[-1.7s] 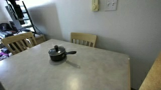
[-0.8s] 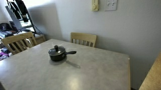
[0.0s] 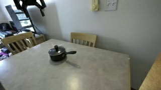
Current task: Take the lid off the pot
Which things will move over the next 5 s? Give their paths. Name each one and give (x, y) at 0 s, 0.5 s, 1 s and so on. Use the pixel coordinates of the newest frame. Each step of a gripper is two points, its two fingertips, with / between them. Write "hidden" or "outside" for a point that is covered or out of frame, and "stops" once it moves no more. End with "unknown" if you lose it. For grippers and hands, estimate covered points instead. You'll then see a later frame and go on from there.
gripper: (44, 16)/(30, 17) (45, 16)/(31, 18) (48, 20)/(34, 21) (56, 25)/(43, 27) (57, 28)/(46, 30) (58, 34)/(48, 36) (58, 35)/(48, 37) (61, 41)/(51, 43) (60, 43)/(51, 45) (60, 45)/(51, 47) (59, 48)/(50, 49)

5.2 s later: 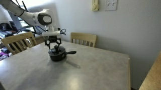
glass lid with black knob: (57, 51) (56, 51) (55, 50) (51, 49) (54, 47) (59, 48) (62, 53) (62, 62) (64, 66) (65, 67) (65, 67)
black saucepan: (59, 54) (58, 54) (57, 54) (53, 54) stops
gripper: (59, 48)/(50, 49) (58, 49)/(54, 50) (56, 49)/(52, 49) (51, 47)/(47, 48) (56, 45)/(52, 46) (60, 44)/(56, 45) (65, 49)/(60, 50) (64, 59)/(59, 60) (65, 64)/(61, 64) (66, 65)/(62, 65) (67, 65)/(63, 65)

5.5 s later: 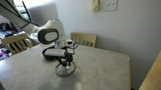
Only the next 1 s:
gripper: (70, 65)/(62, 64) (70, 59)/(61, 58) (66, 50)/(57, 49)

